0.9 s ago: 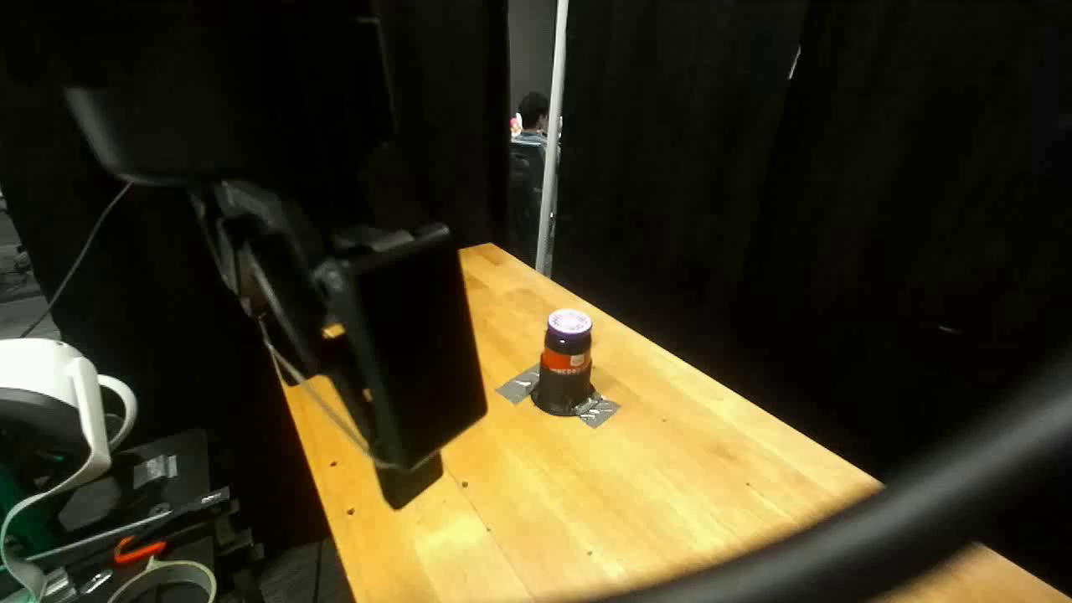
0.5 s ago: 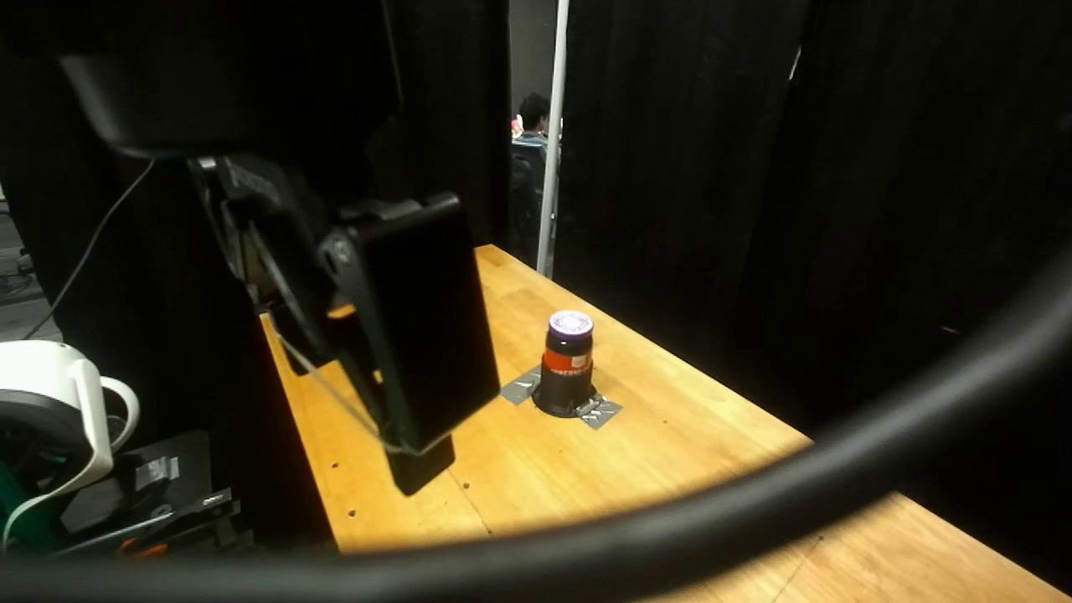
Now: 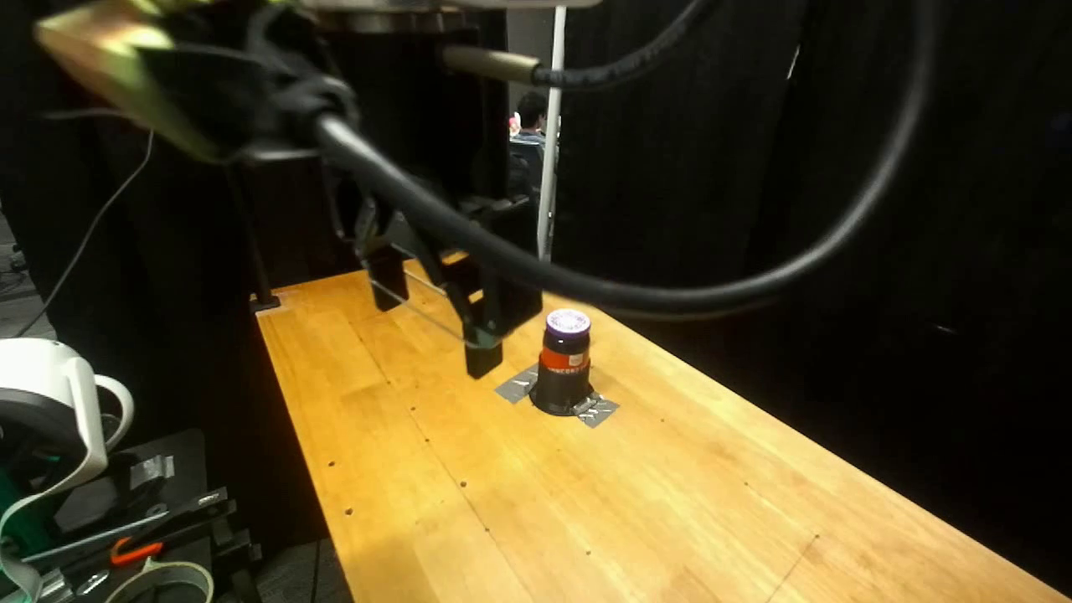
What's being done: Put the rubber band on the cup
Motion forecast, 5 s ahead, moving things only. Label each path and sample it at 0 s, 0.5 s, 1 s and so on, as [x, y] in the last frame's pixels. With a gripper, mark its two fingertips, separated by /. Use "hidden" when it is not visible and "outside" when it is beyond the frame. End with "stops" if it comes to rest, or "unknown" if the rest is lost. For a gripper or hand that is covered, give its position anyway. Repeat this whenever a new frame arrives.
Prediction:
thin rubber band: [434, 310] [537, 294] [603, 295] [619, 289] [602, 299] [592, 308] [582, 319] [568, 332] [560, 342] stops
gripper: [485, 370]/[399, 310] [567, 332]/[503, 296] [642, 340]/[583, 310] [643, 322]/[591, 295] [624, 324]/[575, 296] [613, 339]/[566, 311] [607, 347]/[559, 321] [588, 362]/[540, 336] [568, 378]/[519, 352] [556, 377]/[534, 367] [543, 384]/[532, 379]

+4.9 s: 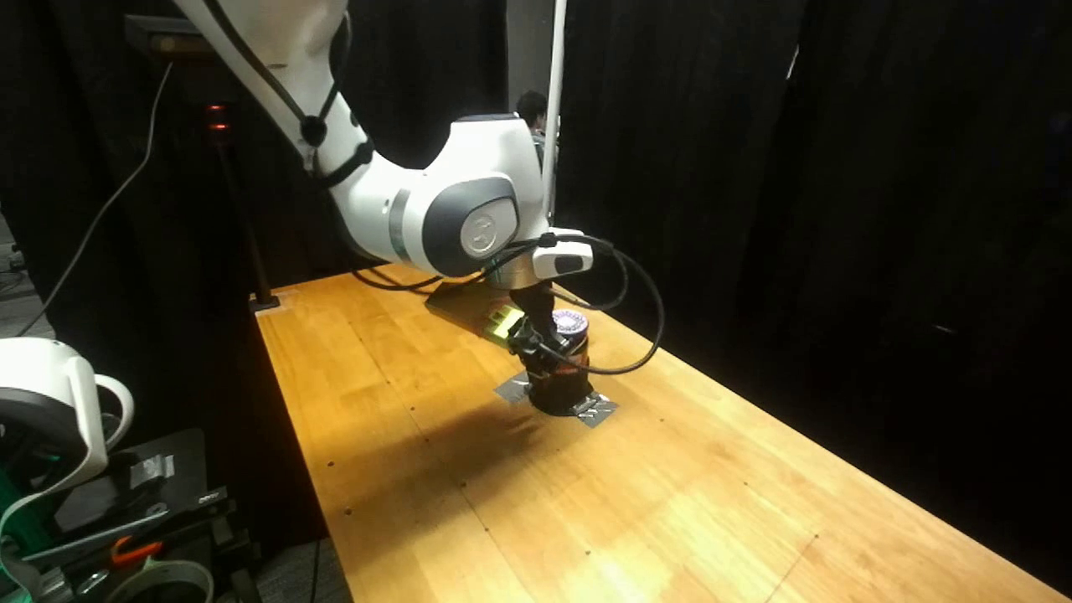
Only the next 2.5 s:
gripper: [545, 383]/[535, 378] [554, 367]/[544, 362] [536, 354]/[526, 349] [513, 346]/[504, 341] [512, 345]/[504, 340] [522, 402]/[491, 382]

